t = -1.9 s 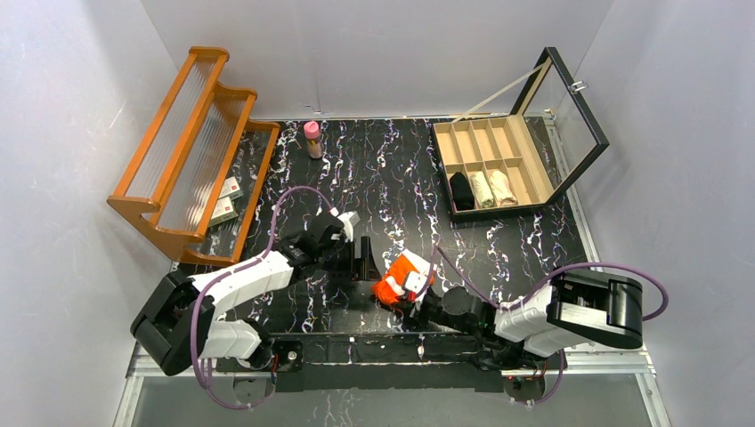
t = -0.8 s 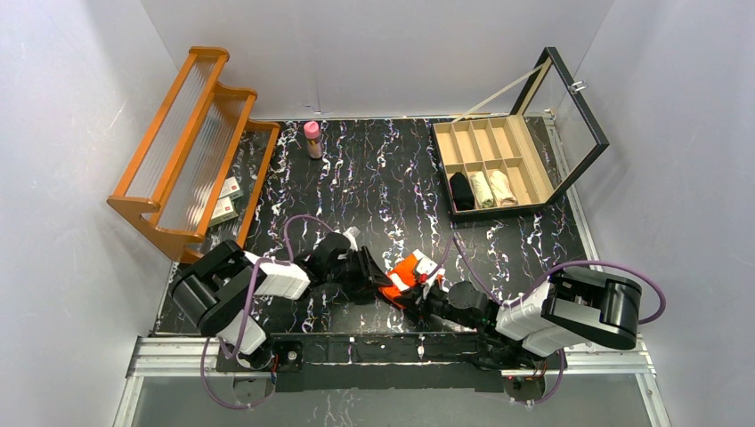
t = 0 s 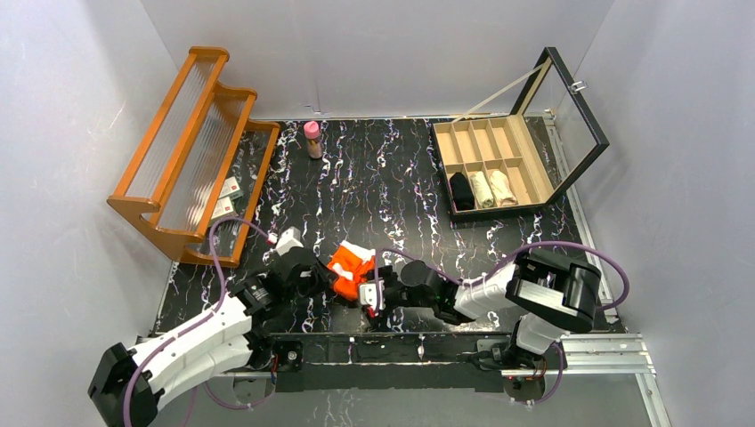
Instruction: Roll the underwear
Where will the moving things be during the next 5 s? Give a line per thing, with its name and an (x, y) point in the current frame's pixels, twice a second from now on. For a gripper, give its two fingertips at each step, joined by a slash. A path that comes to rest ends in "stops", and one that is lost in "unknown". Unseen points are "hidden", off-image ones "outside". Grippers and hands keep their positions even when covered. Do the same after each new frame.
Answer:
orange underwear with white waistband: (350, 271) (353, 275) (355, 276) (357, 278) (359, 280) (363, 281) (365, 275) (365, 273) (368, 271) (374, 268) (379, 266)
robot's left gripper: (335, 276)/(337, 275) (336, 290)/(338, 289) (339, 291)/(340, 290) (338, 292)/(342, 290) (330, 293)/(347, 283) (334, 282)/(353, 273) (334, 289)/(354, 282) (346, 282)/(361, 275) (353, 279)/(359, 275) (363, 273)/(368, 270) (364, 272)/(369, 270)
robot's right gripper: (361, 304)/(360, 277) (356, 316)/(356, 286) (348, 309)/(350, 290) (350, 304)/(351, 298) (355, 305)/(357, 300) (365, 298)/(367, 295) (365, 287)/(367, 287) (367, 284)/(369, 286) (368, 282)/(372, 285) (369, 275)/(386, 276) (397, 252)/(417, 245)

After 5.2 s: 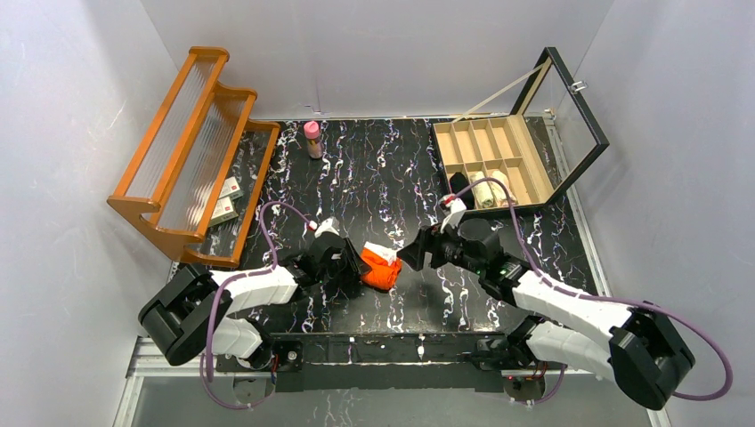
robot's left gripper: (364, 273)/(369, 270) (364, 275)/(370, 272) (364, 276)/(369, 274) (348, 283)/(365, 276) (348, 279)/(366, 271) (358, 276)/(373, 263) (370, 267)/(371, 267) (369, 268)/(370, 267) (368, 269)/(370, 268) (367, 270)/(369, 268) (361, 271)/(363, 270)
robot's right gripper: (397, 252)/(417, 245) (374, 291)/(381, 268) (375, 288)/(378, 275) (376, 285)/(377, 283) (381, 279)/(382, 278) (383, 277)/(384, 277) (385, 277)/(387, 276) (392, 275)/(403, 256) (384, 293)/(390, 268) (376, 298)/(381, 272) (370, 283)/(370, 281)

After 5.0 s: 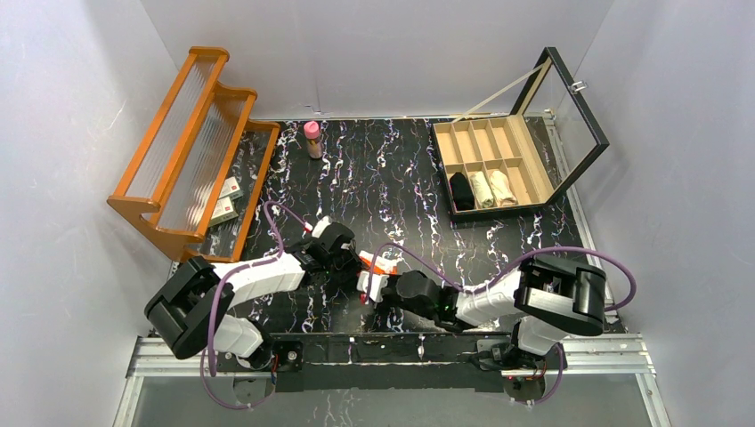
orange underwear with white waistband: (376, 272) (367, 278) (366, 278) (368, 275) (372, 274) (376, 272) (376, 272) (372, 275) (369, 270) (403, 238) hidden
robot's left gripper: (366, 269)/(367, 268) (341, 279)/(360, 264) (337, 275)/(356, 259) (348, 276)/(364, 264) (358, 268)/(365, 262) (365, 266)/(371, 261) (364, 266)/(370, 262) (362, 269)/(368, 264) (338, 275)/(358, 258) (319, 276)/(341, 257) (324, 272)/(349, 258)
robot's right gripper: (372, 280)/(373, 277) (366, 282)/(367, 280) (365, 277)/(366, 276) (371, 273)/(371, 273) (371, 269)/(375, 269) (379, 267)/(398, 257) (364, 281)/(383, 258) (366, 285)/(379, 268) (370, 278)/(377, 270) (421, 219)/(431, 215) (503, 168)/(514, 164)

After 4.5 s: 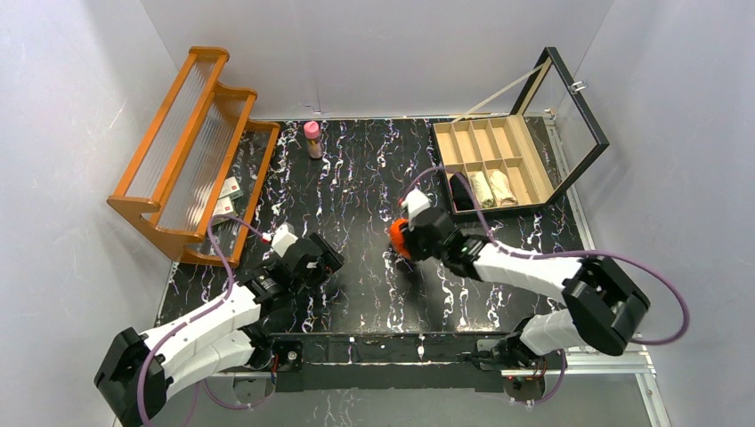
orange underwear with white waistband: (403, 238) hidden hidden hidden (523, 185) stops
robot's left gripper: (321, 276)/(342, 257) (322, 272)/(347, 256) (327, 272)/(354, 260) (327, 270)/(353, 258) (327, 268)/(352, 256) (328, 267)/(354, 255) (330, 269)/(355, 257) stops
robot's right gripper: (404, 246)/(413, 240) (480, 174)/(492, 171) (518, 171)/(529, 166) (522, 180)/(532, 175) (519, 189)/(529, 185) (515, 187)/(536, 177) (515, 182)/(541, 169) (519, 179)/(539, 175) (515, 185)/(525, 183) stops

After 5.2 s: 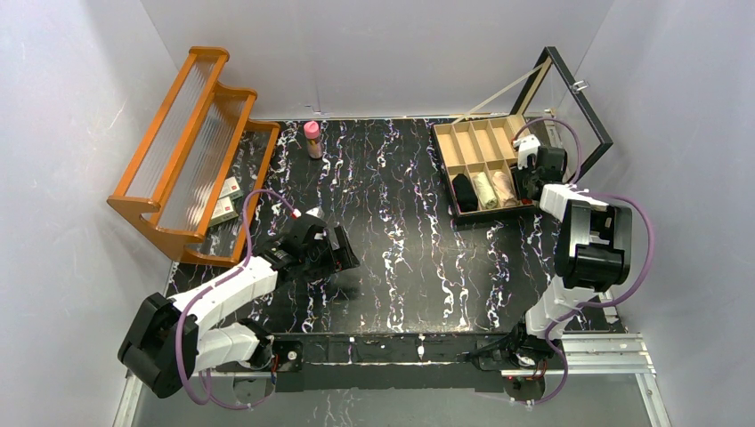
robot's left gripper: (333, 272)/(358, 262) (335, 271)/(360, 261) (335, 272)/(360, 262) (335, 274)/(360, 263) (336, 274)/(361, 264) (337, 275)/(361, 265) (338, 273)/(363, 263) (337, 272)/(362, 262) (337, 270)/(362, 260) (332, 265)/(358, 256) (291, 224)/(324, 214)
robot's right gripper: (519, 191)/(531, 188) (521, 175)/(541, 170) (521, 198)/(527, 197) (523, 177)/(543, 174) (523, 194)/(535, 192) (522, 174)/(541, 171) (517, 178)/(529, 175) (515, 166)/(534, 162) (524, 195)/(537, 193) (515, 173)/(542, 169) (454, 178)/(478, 173)

